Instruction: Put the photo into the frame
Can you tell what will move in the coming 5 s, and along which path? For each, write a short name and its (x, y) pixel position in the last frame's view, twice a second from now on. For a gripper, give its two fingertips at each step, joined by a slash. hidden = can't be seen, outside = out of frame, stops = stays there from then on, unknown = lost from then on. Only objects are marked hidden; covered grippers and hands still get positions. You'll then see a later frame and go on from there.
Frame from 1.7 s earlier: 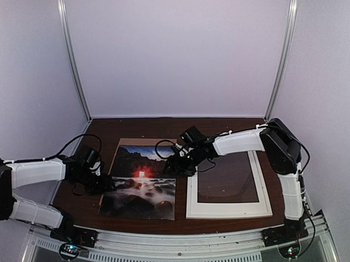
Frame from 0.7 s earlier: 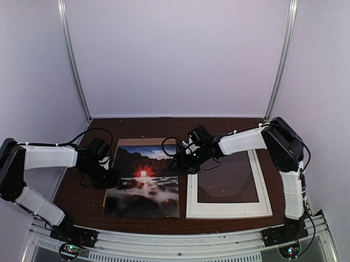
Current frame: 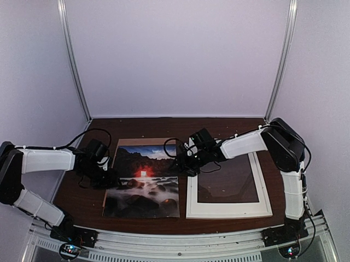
sunset landscape photo: (144, 180) (144, 179) (144, 179) (144, 178) (148, 167) (152, 162) (154, 161) (155, 160) stops
robot's left gripper: (108, 187)/(122, 186) (109, 187)/(122, 185) (109, 187)/(122, 185) (108, 187)/(123, 185) (121, 160)/(142, 163) (150, 159)/(172, 168) (160, 165)/(176, 174) (164, 166)/(173, 171) (163, 165)/(172, 170) (166, 167)/(169, 169) (167, 166)/(167, 166)
robot's right gripper: (169, 170)/(178, 175) (170, 171)/(177, 175) (169, 171)/(174, 174) (171, 172)/(171, 172) (169, 154)/(169, 154) (173, 150)/(173, 150) (174, 151)/(174, 151) (174, 151)/(174, 151) (173, 151)/(174, 151) (173, 150)/(174, 152) (173, 147)/(180, 154)

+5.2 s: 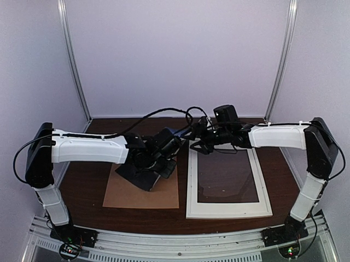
sunset landscape photo: (157, 158) (173, 158) (188, 159) (203, 159) (196, 174) (198, 175) (211, 175) (219, 174) (223, 174) (226, 173) (230, 169)
robot's left gripper: (167, 165)/(167, 165) (176, 155)/(176, 155) (207, 136)/(207, 136) (176, 155)/(176, 155) (164, 174)/(164, 174) (167, 181)/(167, 181) (181, 183)/(184, 182) (190, 183)/(192, 182) (195, 185)/(195, 185) (197, 184)/(197, 184) (210, 172)/(210, 172)
robot's right gripper: (182, 136)/(191, 146) (222, 117)/(231, 128) (251, 123)/(262, 133) (251, 128)/(261, 138) (237, 156)/(247, 164) (231, 160)/(242, 166) (234, 160)/(246, 165) (235, 161)/(247, 166) (237, 161)/(249, 166) (240, 162)/(252, 166) (250, 148)/(263, 153)

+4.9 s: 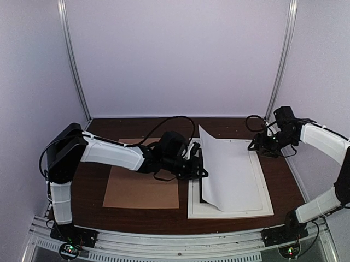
sunset landscape photo: (229, 172) (240, 149) (243, 157) (244, 177) (236, 180) (227, 174) stops
robot's left gripper: (208, 175)/(208, 175) (234, 131)/(234, 131) (240, 151)/(240, 151) (217, 185)/(217, 185) (214, 178)/(214, 178) (201, 179)/(201, 179) (196, 186)/(196, 186) (201, 182)/(201, 182) (200, 185)/(201, 184) (196, 186)/(202, 186) (196, 186)/(200, 186)
robot's right gripper: (248, 149)/(261, 154) (262, 141)/(274, 148) (267, 138)/(280, 145) (267, 138)/(280, 145) (266, 141)/(278, 148) (265, 140)/(277, 147) (264, 142)/(276, 149) (264, 142)/(276, 149) (263, 143)/(276, 150) (263, 144)/(275, 151) (261, 145)/(273, 152)

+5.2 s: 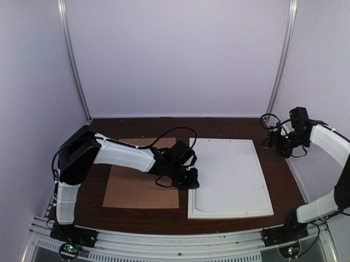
robot's left gripper: (197, 186)/(199, 186) (198, 186)/(198, 186) (196, 188)/(196, 188) (196, 188)/(197, 188) (192, 187)/(199, 186) (174, 180)/(186, 179) (129, 164)/(144, 162) (105, 165)/(120, 162) (101, 166)/(118, 163) (103, 169)/(119, 166) (110, 168)/(124, 164)
robot's right gripper: (261, 146)/(273, 153) (261, 146)/(273, 153) (261, 146)/(273, 153) (259, 149)/(271, 157) (255, 156)/(267, 164) (251, 160)/(263, 167) (249, 159)/(262, 165) (200, 148)/(216, 148) (167, 166)/(183, 164) (166, 170)/(181, 168) (162, 169)/(177, 169)

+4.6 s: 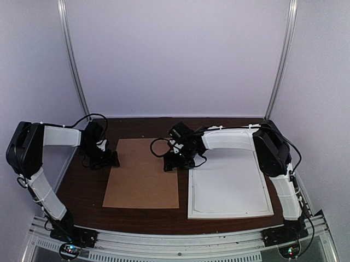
brown backing board: (144, 172) (144, 172) (145, 172) (145, 167) (146, 160) (142, 155) (137, 154) (136, 155) (134, 156) (138, 150) (148, 137)
robot's left gripper: (103, 169)/(119, 166) (111, 169)/(125, 164) (112, 170)/(124, 164) (113, 157)/(122, 151) (116, 142)/(122, 136) (118, 133)/(122, 127) (124, 134)/(129, 127) (119, 138)/(123, 134) (116, 136)/(116, 136) (114, 133)/(115, 133) (120, 121)/(120, 121)
robot's right gripper: (165, 170)/(181, 169) (162, 168)/(177, 169) (163, 167)/(178, 168) (165, 166)/(180, 168) (167, 165)/(180, 168) (162, 162)/(174, 167) (154, 164)/(163, 171) (154, 167)/(164, 173) (159, 166)/(170, 172) (174, 151)/(186, 158) (190, 143)/(200, 151)

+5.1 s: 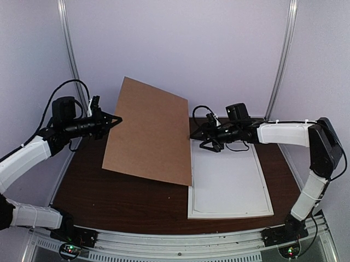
brown backing board: (151, 133) (158, 133) (160, 136) (165, 137) (200, 147) (224, 162) (238, 154) (243, 146) (243, 145) (243, 146) (243, 148)
robot's left gripper: (121, 120)/(121, 120) (126, 122)/(126, 122) (128, 128)/(128, 128) (131, 136)/(131, 134) (136, 148)/(142, 139) (146, 154)/(156, 148) (170, 168)/(185, 171) (179, 174)/(191, 179) (183, 176)/(193, 180) (185, 177)/(192, 179) (177, 176)/(181, 177)
robot's right gripper: (190, 137)/(200, 146) (188, 130)/(193, 139) (191, 131)/(193, 136) (198, 127)/(198, 127) (229, 134)/(229, 135) (251, 149)/(251, 149) (266, 139)/(266, 140) (272, 134)/(272, 134) (273, 134)/(273, 134) (273, 135)/(273, 135) (272, 138)/(272, 138)

